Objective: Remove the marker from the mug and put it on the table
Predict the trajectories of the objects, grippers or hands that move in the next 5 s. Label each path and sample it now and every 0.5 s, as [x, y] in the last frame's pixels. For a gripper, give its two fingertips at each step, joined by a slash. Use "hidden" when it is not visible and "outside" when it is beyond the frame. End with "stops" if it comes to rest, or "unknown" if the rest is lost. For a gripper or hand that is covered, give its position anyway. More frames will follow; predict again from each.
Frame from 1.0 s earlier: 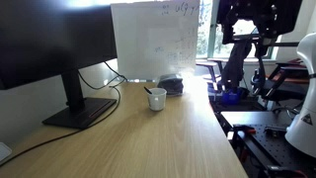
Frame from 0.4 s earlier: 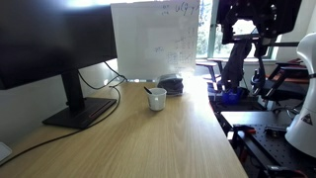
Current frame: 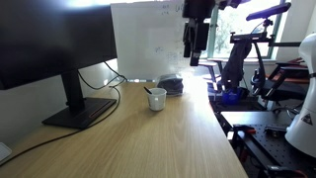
black and grey marker: [154, 97] [154, 97] [154, 97] [154, 97] [152, 97] [151, 97] [150, 97] [150, 96] [155, 96] [163, 96] [176, 123]
gripper: [186, 57]/[194, 65] [169, 72]/[167, 79] [167, 75]/[167, 83] [162, 86]/[164, 92] [155, 90]/[155, 92] [152, 93]/[152, 95] [152, 94]/[152, 96] [152, 97]/[152, 98] [151, 89]/[151, 90] [160, 77]/[161, 77] [180, 125]/[183, 127]

